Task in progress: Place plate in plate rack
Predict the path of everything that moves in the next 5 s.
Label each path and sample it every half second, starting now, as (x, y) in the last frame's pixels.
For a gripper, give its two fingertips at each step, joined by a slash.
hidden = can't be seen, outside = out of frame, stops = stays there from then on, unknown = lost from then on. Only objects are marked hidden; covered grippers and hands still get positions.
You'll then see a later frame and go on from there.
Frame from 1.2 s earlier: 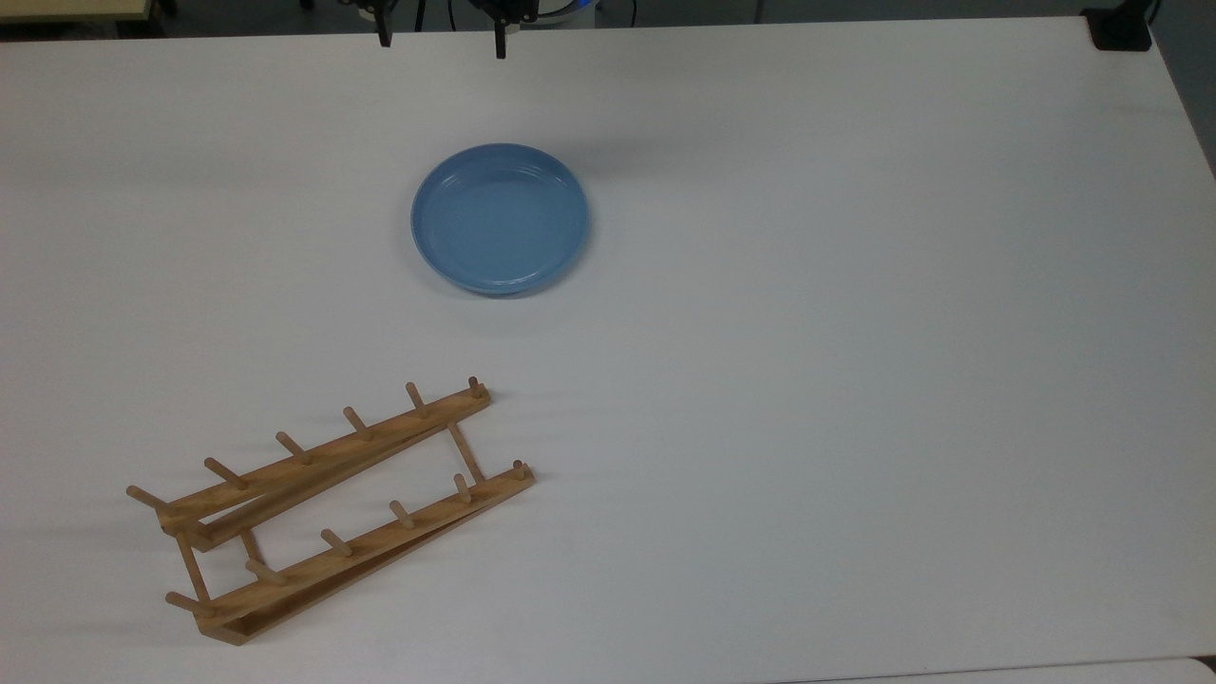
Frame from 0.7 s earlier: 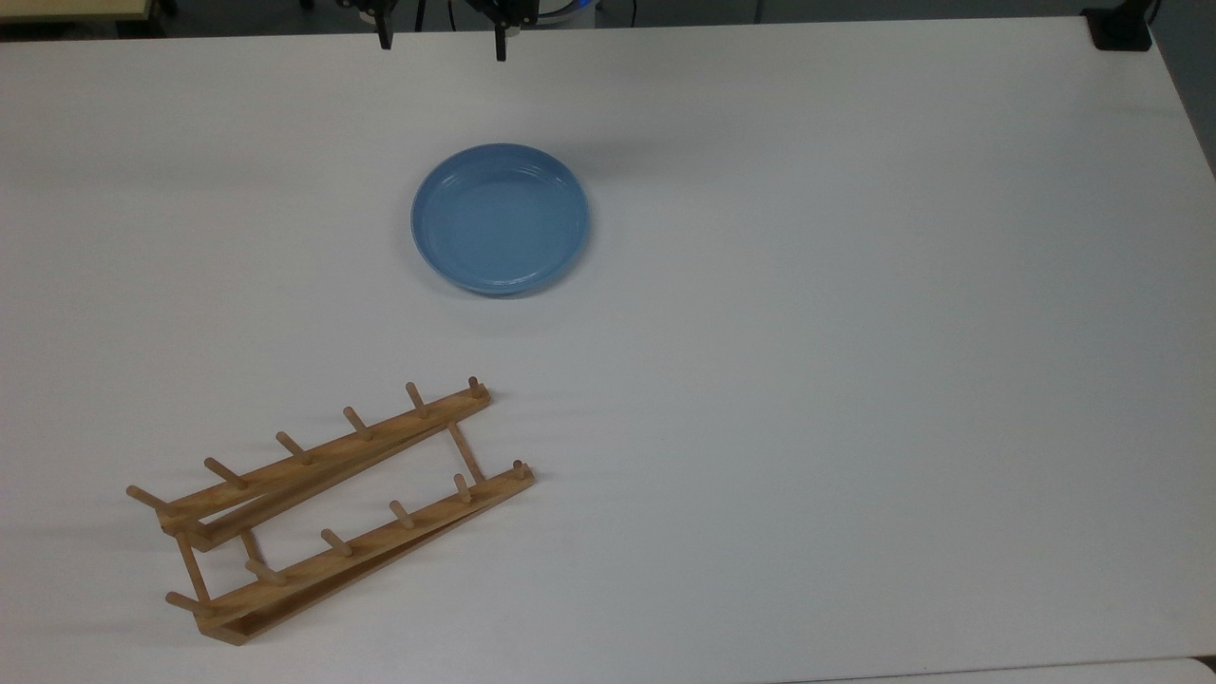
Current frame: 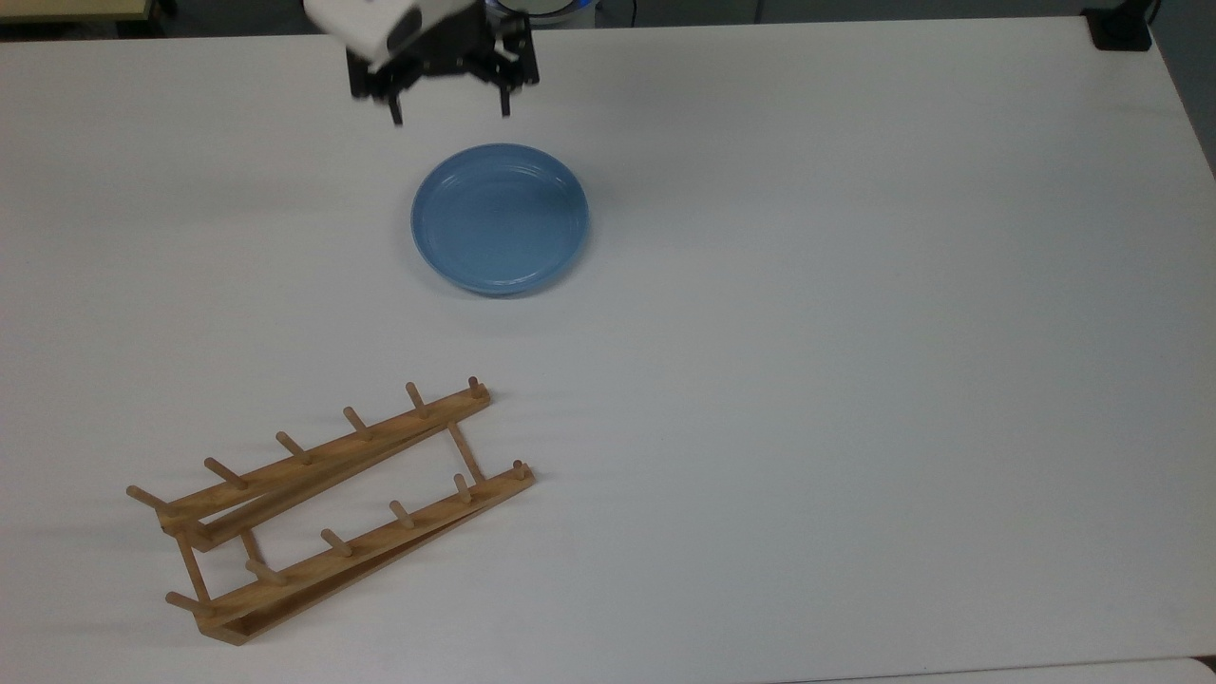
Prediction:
blue plate: (500, 218) (500, 218) (500, 218) (507, 222) (486, 254) (398, 304) (316, 372) (280, 421) (229, 429) (276, 441) (300, 464)
gripper: (402, 114)/(500, 107) (357, 235)/(427, 209) (392, 249)/(424, 234) (424, 246)/(429, 244) (394, 250)/(398, 249) (294, 237)/(300, 239) (199, 290)/(205, 293) (179, 328)/(185, 331) (133, 329)/(139, 332) (183, 350)/(188, 354) (209, 376)/(218, 382)

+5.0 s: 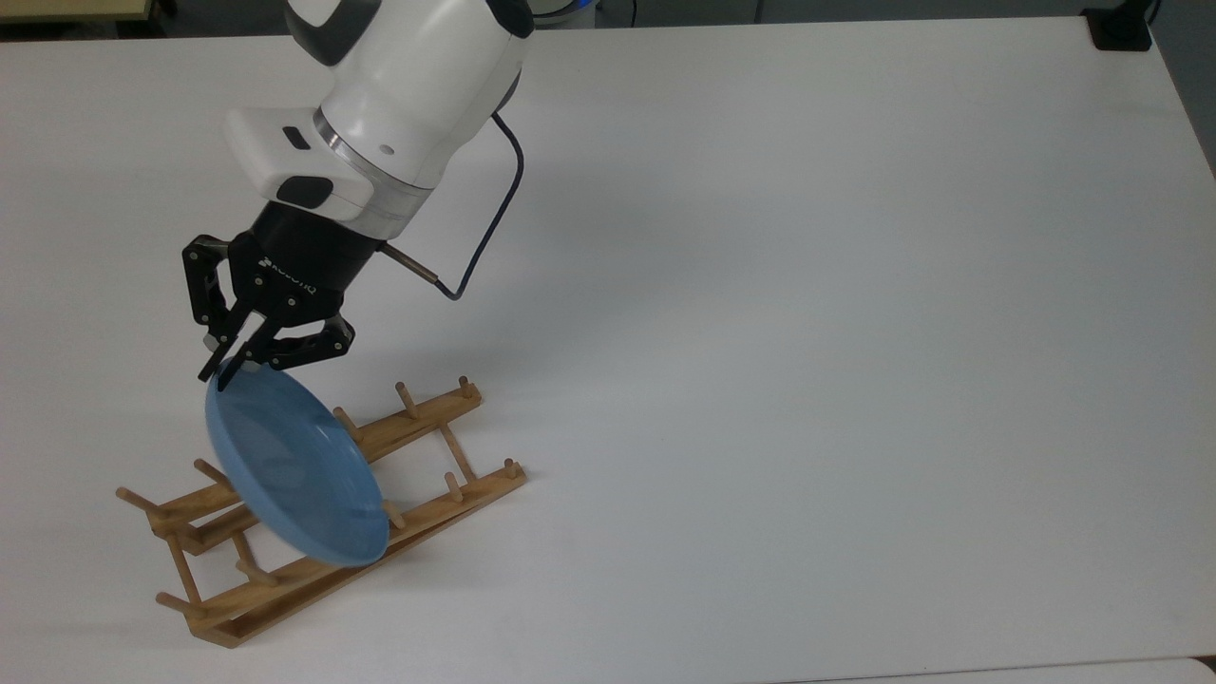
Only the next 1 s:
gripper: (208, 375)/(217, 381) (195, 367)/(256, 402) (234, 345)/(338, 406)

